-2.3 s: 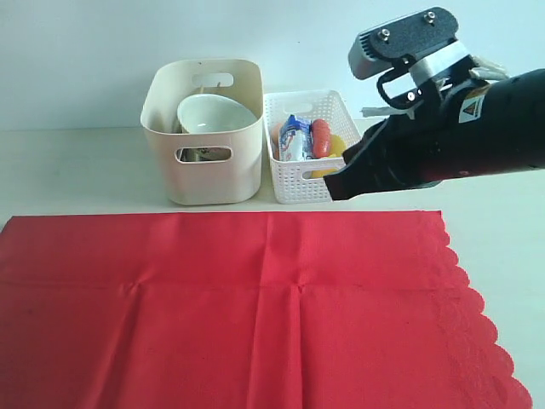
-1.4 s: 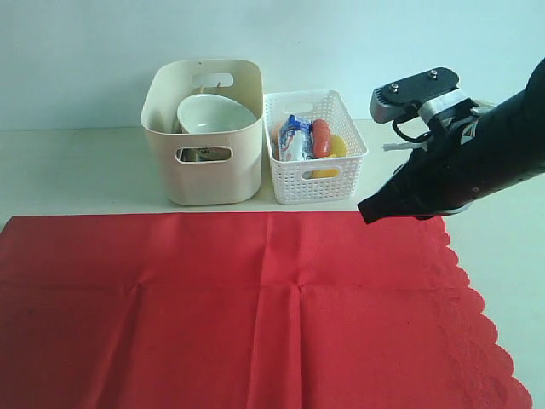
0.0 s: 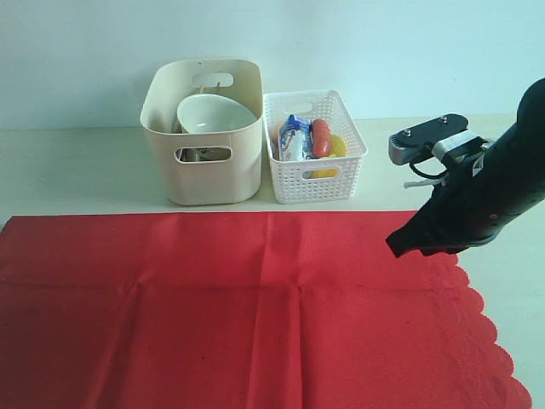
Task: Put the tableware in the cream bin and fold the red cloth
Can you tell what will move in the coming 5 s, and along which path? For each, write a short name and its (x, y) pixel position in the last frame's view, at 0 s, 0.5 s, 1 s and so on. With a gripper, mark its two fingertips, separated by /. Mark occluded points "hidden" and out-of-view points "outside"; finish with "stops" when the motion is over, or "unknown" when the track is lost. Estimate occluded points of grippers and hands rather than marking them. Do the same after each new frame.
red cloth: (247, 314) (247, 314) (247, 314) (247, 314) (248, 313) (251, 310) (254, 308) (241, 306) (228, 303) (220, 300) (216, 297)
robot's left gripper: outside/(13, 273) outside/(15, 280) outside/(9, 299) outside/(15, 309) (19, 359)/(55, 327) (59, 319)/(61, 317) (78, 288)/(80, 286) (72, 264)/(74, 262) (7, 264)/(9, 263) outside/(2, 229) (103, 212)/(106, 210)
robot's right gripper: (421, 248)/(421, 248) (421, 247)/(421, 246) (421, 247)/(421, 246) (421, 247)/(421, 246) (421, 247)/(421, 246) (418, 238)/(418, 238) (411, 220)/(411, 220) (425, 279)/(425, 279) (422, 322)/(422, 322) (411, 316)/(411, 316) (407, 315)/(408, 315)

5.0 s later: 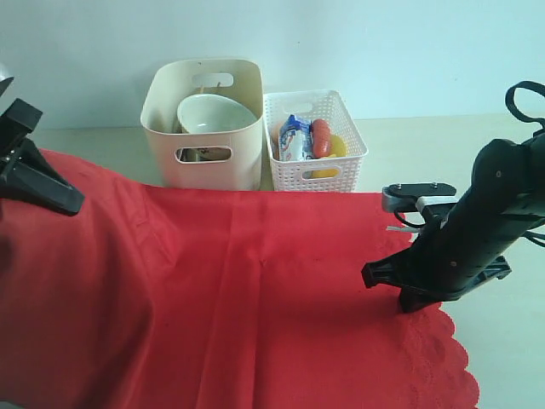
red cloth: (216, 297) (255, 302) (293, 307) (311, 309) (316, 309) (320, 310) (322, 310) (322, 310) (322, 310) (322, 310) (323, 303)
robot's left gripper: (103, 212)/(106, 210) (211, 201)/(214, 200) (304, 247)/(307, 246) (379, 266)/(390, 262) (369, 254)/(438, 257) (309, 180)/(370, 218) (229, 173)/(273, 200) (90, 98)/(90, 98) (26, 36)/(27, 36) (26, 41)/(27, 41) (28, 42)/(29, 42)
robot's right gripper: (407, 315)/(408, 315) (407, 315)/(408, 315) (405, 310)/(406, 310) (404, 303)/(405, 303) (409, 298)/(410, 298) (438, 227)/(439, 227) (367, 258)/(367, 258) (239, 347)/(260, 303) (270, 394)/(284, 320) (301, 314)/(301, 313) (351, 182)/(352, 182)

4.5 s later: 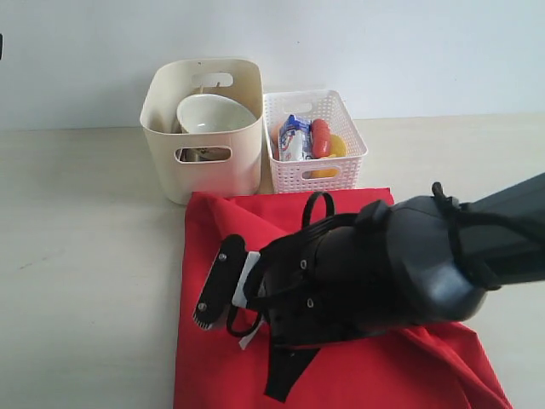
red cloth: (322, 310) (323, 303) (327, 303) (330, 304) (334, 305) (334, 305) (333, 305) (333, 305) (333, 305) (336, 306) (349, 309)
robot's left gripper: (26, 41)/(27, 41) (28, 42)/(29, 42) (29, 43)/(30, 43) (31, 43)/(31, 43) (31, 44)/(32, 44) (35, 45)/(36, 45) (35, 46)/(36, 46) (35, 47)/(36, 47) (33, 59)/(34, 59) (18, 45)/(19, 45) outside
robot's right gripper: (301, 314)/(301, 313) (351, 182)/(352, 182) (388, 212)/(423, 202) (405, 135)/(458, 117) (362, 209)/(362, 209) (362, 234)/(363, 234) (382, 253)/(382, 252) (370, 242)/(370, 242) (371, 292)/(372, 292) (377, 304)/(377, 303) (411, 246)/(412, 246)

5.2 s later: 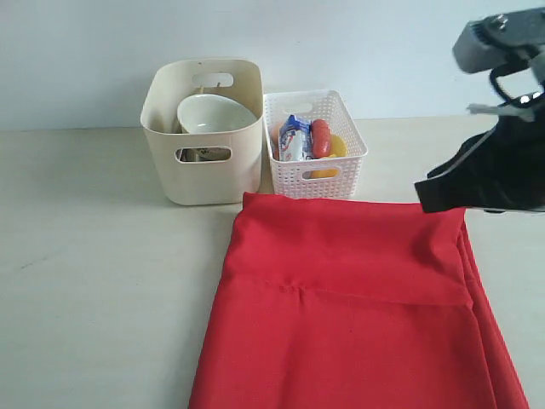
robot's right gripper: (432, 187)/(432, 187) (534, 127)/(535, 127) outside outside outside outside outside outside outside outside outside

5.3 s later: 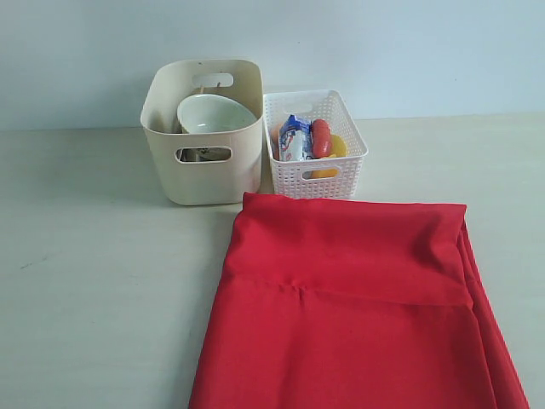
red cloth: (354, 310) (354, 310) (354, 310) (354, 310) (354, 310) (370, 310) (422, 307) (481, 302) (483, 299) (486, 296) (488, 294)
robot's right gripper: outside (445, 278)/(513, 258) (477, 309)/outside (447, 325)/(508, 337) (424, 323)/(482, 330) (495, 338)/(498, 338) outside outside outside (509, 245)/(509, 245) (523, 292)/(523, 292)

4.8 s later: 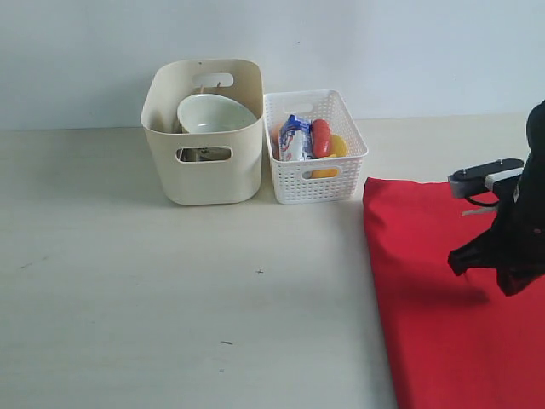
red cloth: (487, 294) (487, 289) (481, 264) (471, 226) (464, 212) (457, 198) (453, 189) stops
robot's right gripper: (505, 287)/(506, 287) (519, 290)/(519, 289) (499, 245)/(500, 245) (476, 203)/(476, 203) (436, 176)/(437, 176) (471, 163)/(472, 163) outside outside stops

